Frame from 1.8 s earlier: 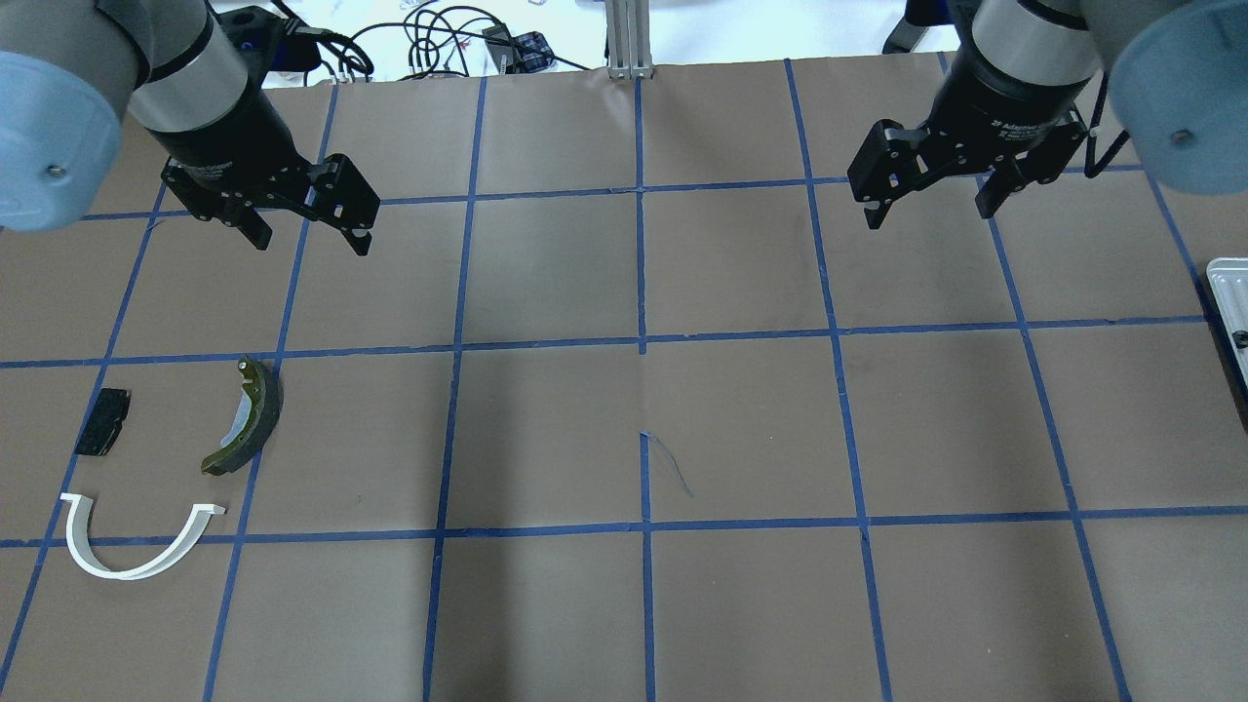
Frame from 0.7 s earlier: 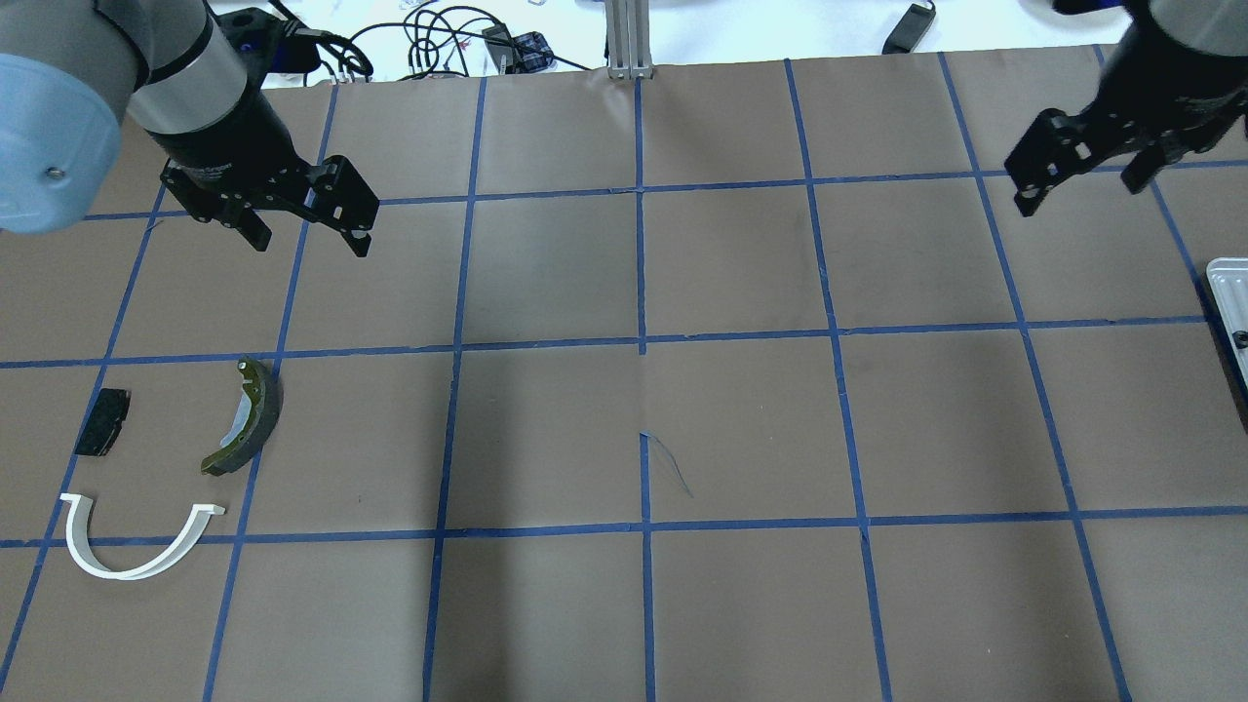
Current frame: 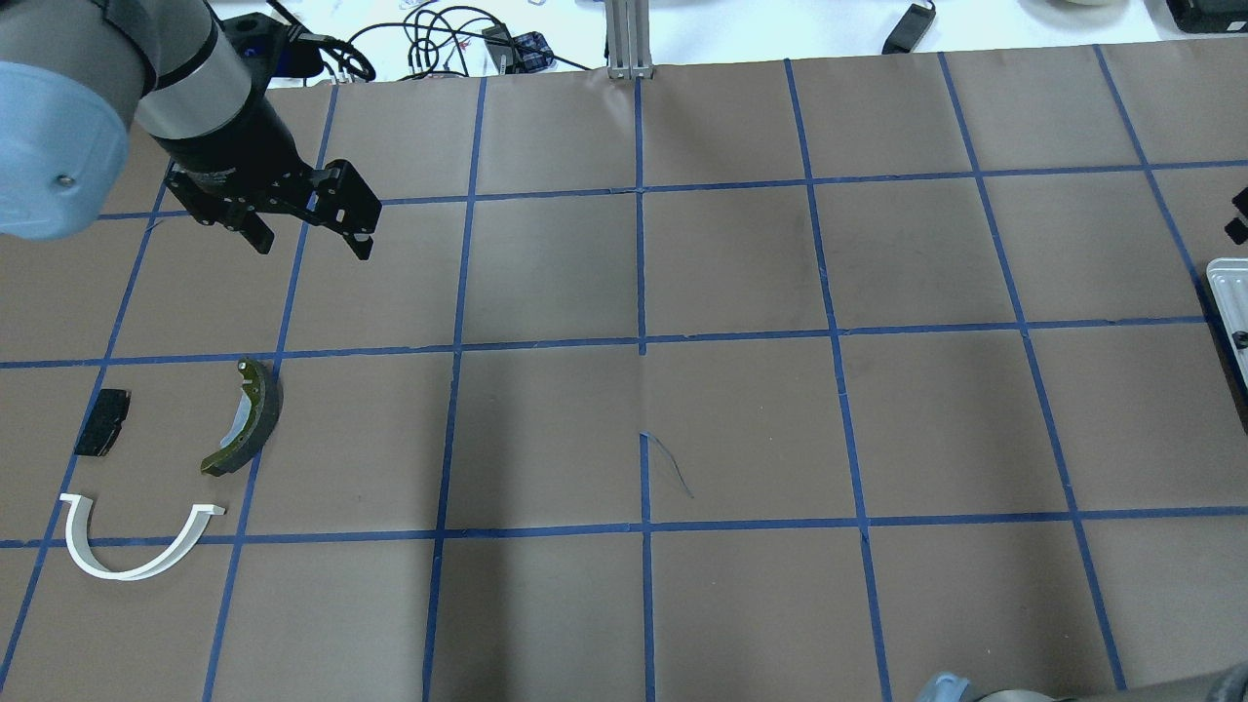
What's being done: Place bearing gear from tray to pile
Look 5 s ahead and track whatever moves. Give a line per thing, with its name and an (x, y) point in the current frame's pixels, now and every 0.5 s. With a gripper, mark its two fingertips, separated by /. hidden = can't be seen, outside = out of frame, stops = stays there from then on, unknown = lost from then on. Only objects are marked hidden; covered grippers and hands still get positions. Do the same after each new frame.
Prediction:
small black bearing gear: hidden hidden hidden hidden hidden hidden hidden hidden hidden (823, 255) (686, 312)
robot's right gripper: (1239, 231)/outside outside outside outside outside outside outside outside (1088, 200)/(1108, 195) (801, 260)/(820, 257) (632, 346)/(650, 343)

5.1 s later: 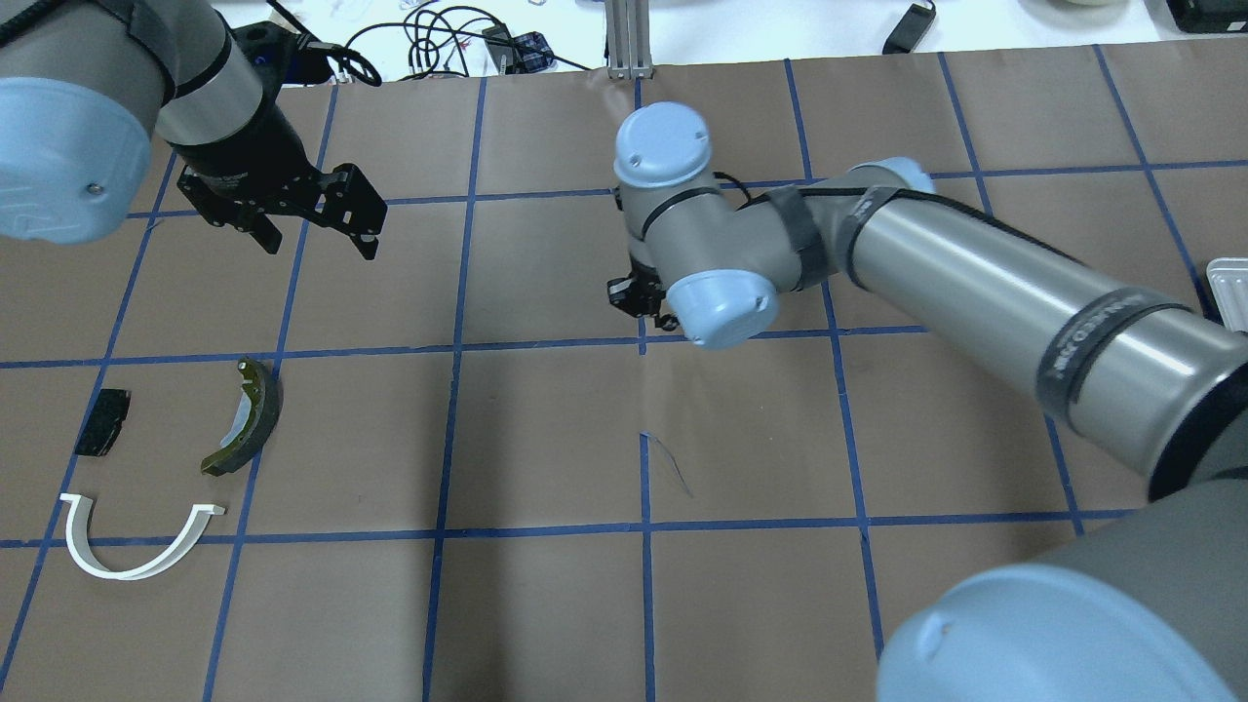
small black bearing gear: (665, 322) (601, 377) (595, 382) (595, 382) (595, 382) (595, 382) (595, 382) (593, 380) (573, 354) (480, 287) (359, 251)
robot's left gripper: (286, 253)/(375, 257) (290, 253)/(378, 256) (339, 271)/(422, 271) (465, 304)/(542, 308) (532, 346)/(602, 354) (553, 371)/(618, 381) (563, 378)/(613, 385) (577, 385)/(599, 388) (573, 358)/(590, 360) (461, 279)/(479, 281) (301, 258)/(319, 260)
robot's right gripper: (616, 359)/(634, 356) (603, 366)/(634, 362) (739, 280)/(805, 257) (967, 254)/(1020, 217) (1180, 287)/(1213, 238) outside outside outside outside outside outside

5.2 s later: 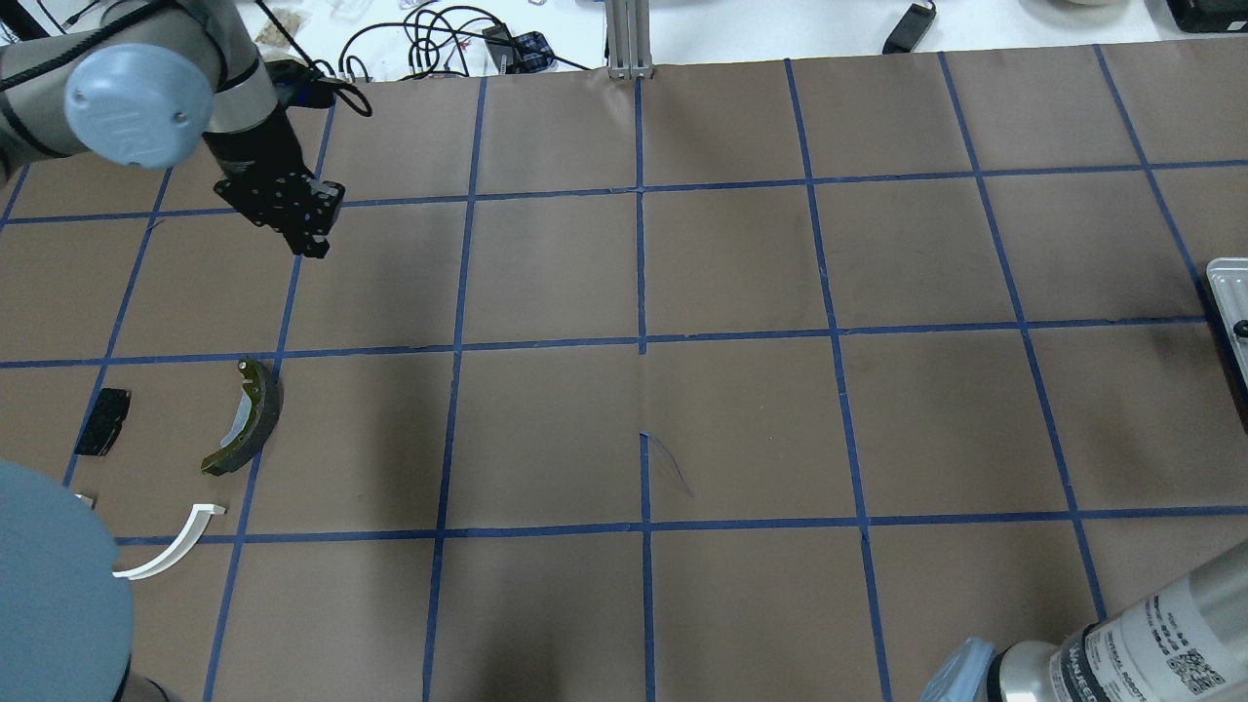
small black bearing gear: (312, 250) (174, 326) (176, 378) (186, 398) (194, 410) (195, 411) (195, 411) (195, 411) hidden hidden hidden
small black bearing gear: (1240, 330) (1222, 289) (1071, 235) hidden hidden hidden (581, 392) stops
robot's left gripper: (245, 275)/(263, 277) (156, 336)/(172, 337) (164, 390)/(180, 391) (182, 413)/(198, 414) (179, 412)/(203, 413) (135, 365)/(197, 368) (131, 268)/(207, 267) (296, 237)/(373, 231) (458, 268)/(533, 266) (528, 334)/(597, 333) (549, 364)/(614, 366)
robot's right gripper: outside outside (1094, 236)/(1102, 226) (831, 243)/(843, 237) (633, 344)/(648, 341) (579, 389)/(594, 388) (634, 293)/(698, 293) (771, 212)/(859, 210) (844, 230)/(950, 222) (863, 207)/(964, 198) (865, 206)/(966, 198)

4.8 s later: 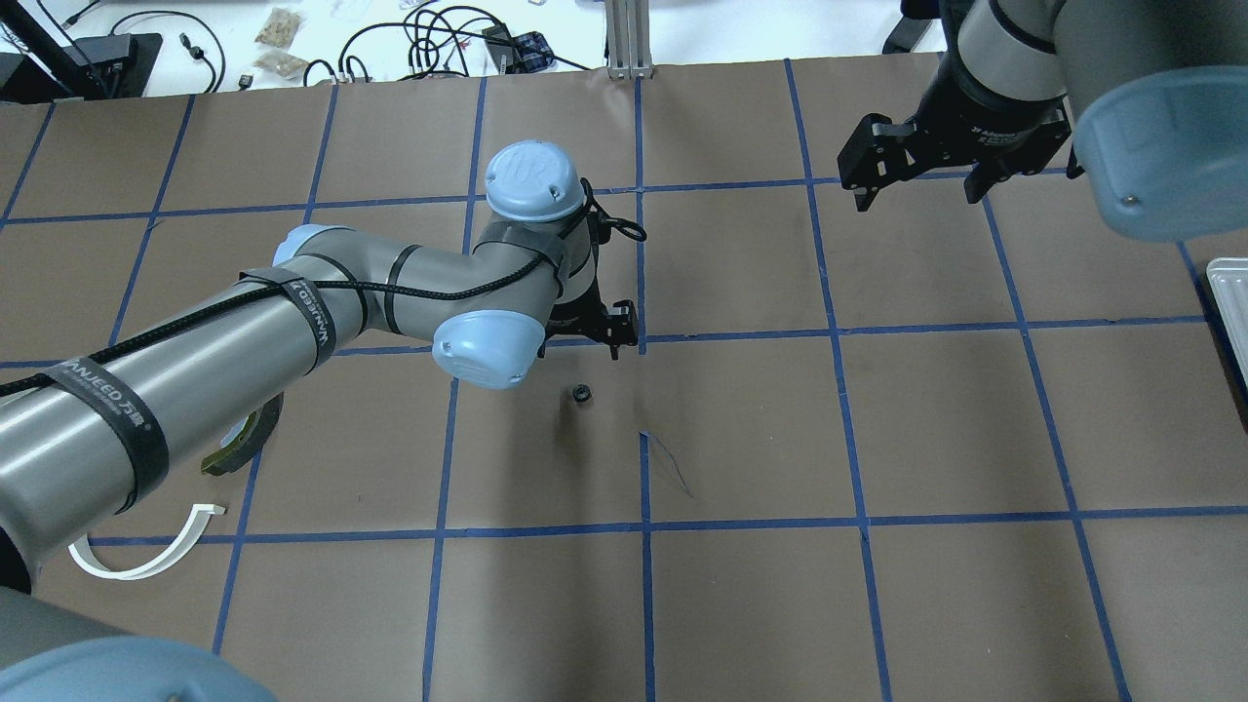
small black bearing gear: (581, 392) (581, 392) (581, 392) (559, 369) (531, 340) (467, 323) (325, 333) (183, 344) (163, 378) (165, 402) (169, 412)
robot's left gripper: (544, 356)/(613, 357) (552, 375)/(611, 378) (560, 386)/(604, 387) (572, 388)/(594, 389) (570, 370)/(583, 370) (454, 289)/(467, 289) (257, 278)/(270, 277) (165, 338)/(177, 337) (157, 381)/(169, 380) (175, 408)/(186, 408) (173, 411)/(184, 411)

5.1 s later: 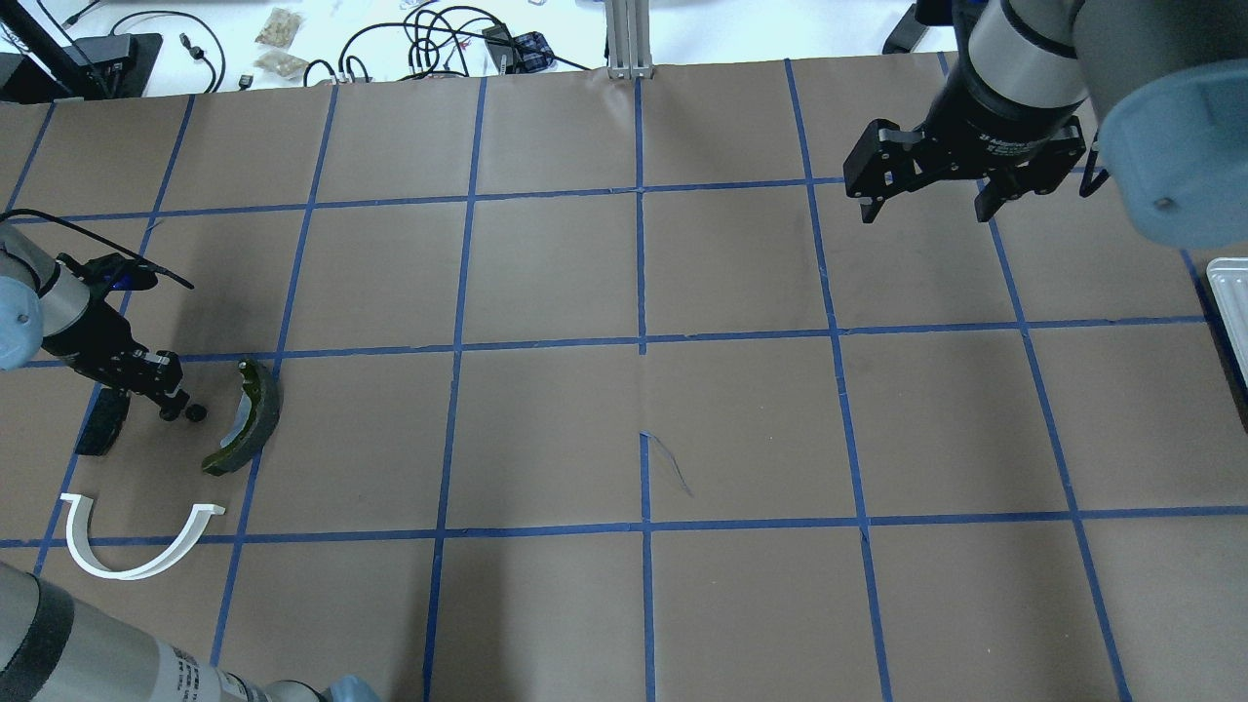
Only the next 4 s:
robot's left gripper: (171, 411)/(182, 412) (162, 417)/(174, 418) (145, 410)/(178, 411) (99, 371)/(162, 368) (117, 253)/(193, 251) (221, 208)/(306, 206) (315, 238)/(402, 237) (298, 267)/(389, 270) (293, 269)/(385, 272)

